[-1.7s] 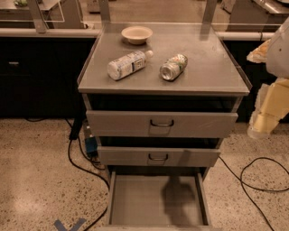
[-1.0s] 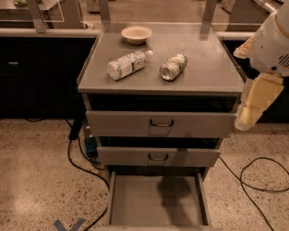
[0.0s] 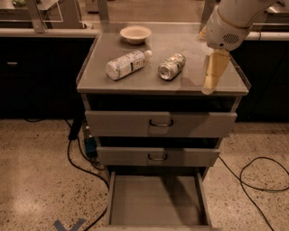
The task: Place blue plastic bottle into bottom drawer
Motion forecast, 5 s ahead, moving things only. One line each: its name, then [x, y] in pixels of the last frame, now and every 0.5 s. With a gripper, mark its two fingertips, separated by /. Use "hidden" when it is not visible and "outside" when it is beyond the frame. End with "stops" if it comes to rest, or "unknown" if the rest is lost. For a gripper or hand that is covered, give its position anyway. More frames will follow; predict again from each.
robot gripper with yellow fingers: [207, 92]/[197, 39] [188, 84]/[178, 35] [178, 80]/[168, 32] [173, 78]/[162, 31] [162, 75]/[147, 32] [149, 76]/[129, 35] [138, 79]/[117, 40] [130, 82]/[111, 47] [122, 78]/[111, 54] [119, 75]/[111, 57] [118, 74]/[111, 58]

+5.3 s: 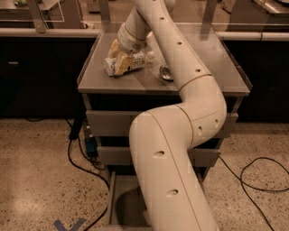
plastic bottle with blue and white label: [127, 63] [125, 59] [129, 49] [135, 35] [147, 22] [160, 22] [155, 32] [144, 46] [132, 60] [131, 59] [130, 58]
robot gripper with yellow fingers: [117, 74]/[111, 58] [117, 70]/[108, 52] [122, 60]/[111, 39] [130, 47]/[118, 22] [143, 34]/[131, 5] [156, 36]/[145, 4] [153, 45]/[141, 15] [138, 58]/[129, 33] [123, 71]/[116, 51] [122, 70]/[115, 49] [120, 68]/[113, 48]

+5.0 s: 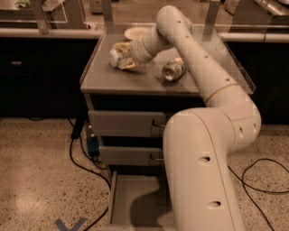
plastic bottle with blue and white label: [130, 58] [129, 57] [127, 54] [124, 50] stops
robot gripper with yellow fingers: [120, 68]/[113, 48] [119, 67]/[113, 47] [116, 65]/[110, 46] [113, 62]/[107, 42] [113, 62]/[107, 42] [113, 61]/[108, 41] stops

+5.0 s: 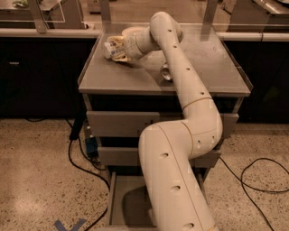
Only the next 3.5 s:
robot gripper with yellow fingers: [113, 60]/[108, 39] [114, 60]/[107, 37] [116, 60]/[107, 31] [116, 61]/[107, 29] [116, 62]/[107, 27] [117, 60]/[103, 19] [118, 54]/[90, 0] [119, 44]/[92, 0]

